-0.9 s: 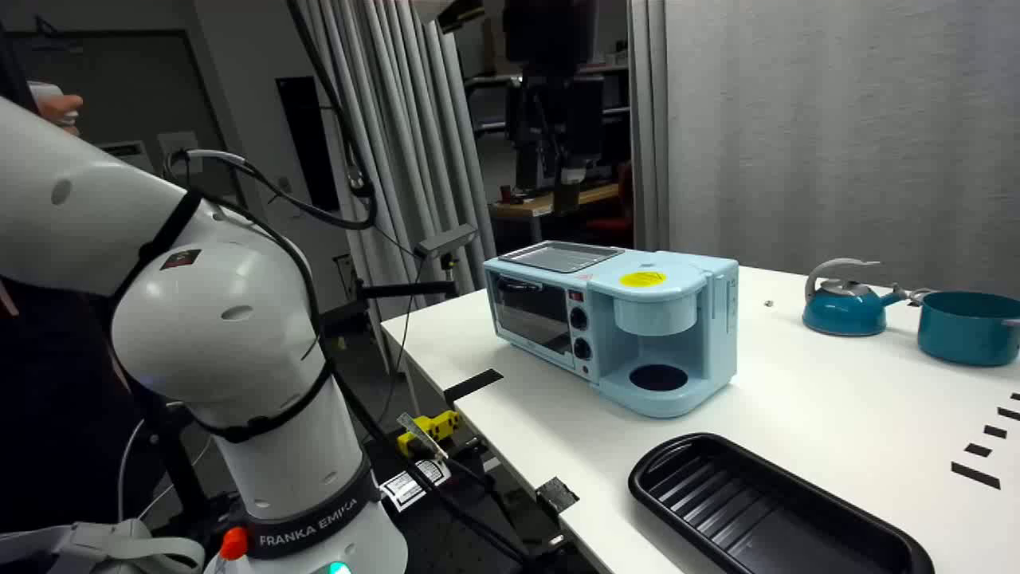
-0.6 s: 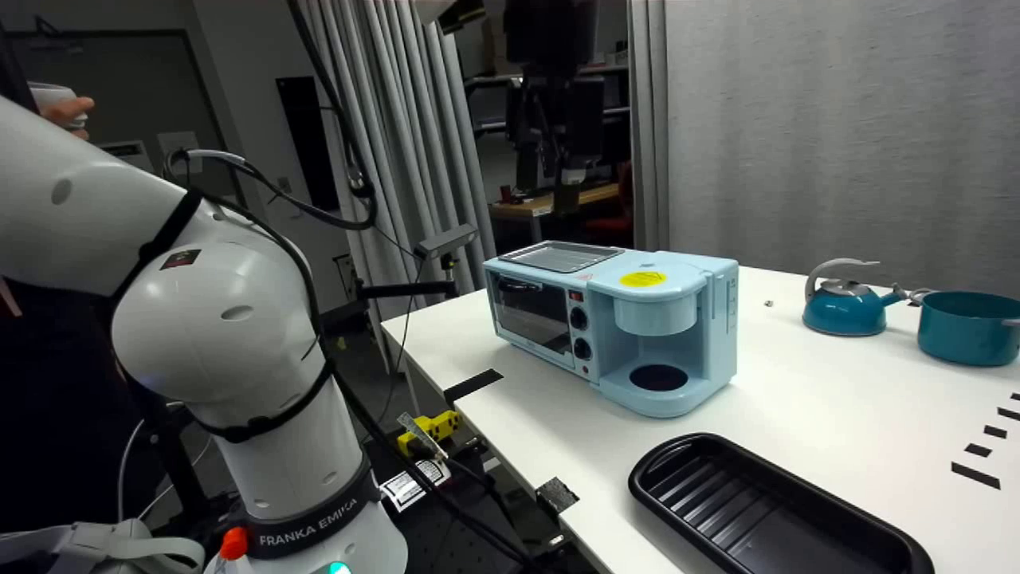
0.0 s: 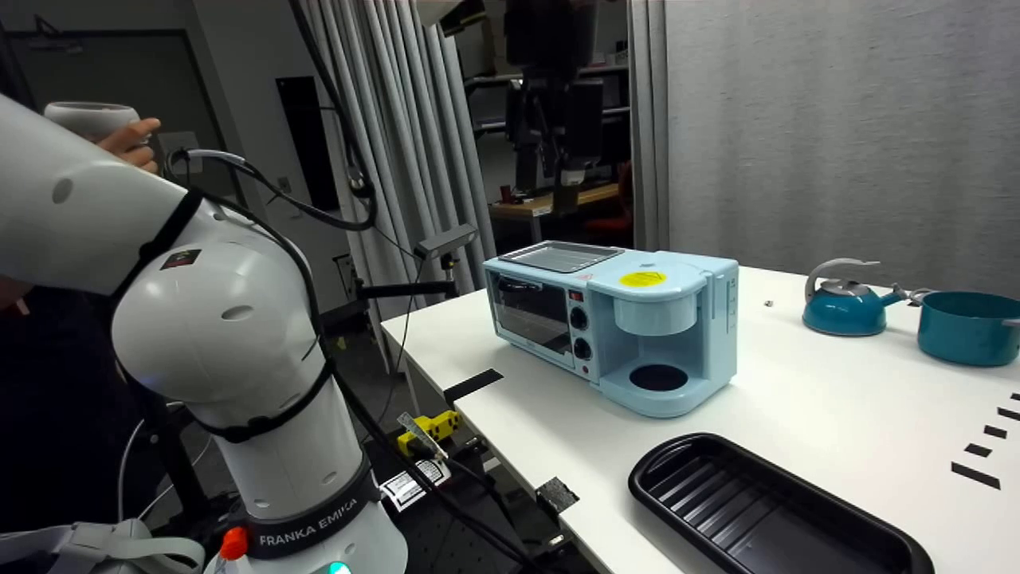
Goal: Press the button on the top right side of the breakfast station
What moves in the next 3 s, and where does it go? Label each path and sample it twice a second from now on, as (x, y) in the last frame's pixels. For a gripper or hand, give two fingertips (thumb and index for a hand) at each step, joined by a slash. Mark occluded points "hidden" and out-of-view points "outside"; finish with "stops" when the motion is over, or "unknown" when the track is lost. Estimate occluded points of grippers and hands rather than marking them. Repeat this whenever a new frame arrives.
human hand: (112, 126)/(161, 123) (187, 126)/(233, 125) (242, 110)/(280, 115) (237, 99)/(280, 105) outside outside outside
gripper: (564, 211)/(529, 192) (578, 234)/(539, 216) (580, 244)/(538, 234) (595, 243)/(552, 236) (594, 245)/(552, 238) (615, 254)/(570, 248) (643, 251)/(601, 247)

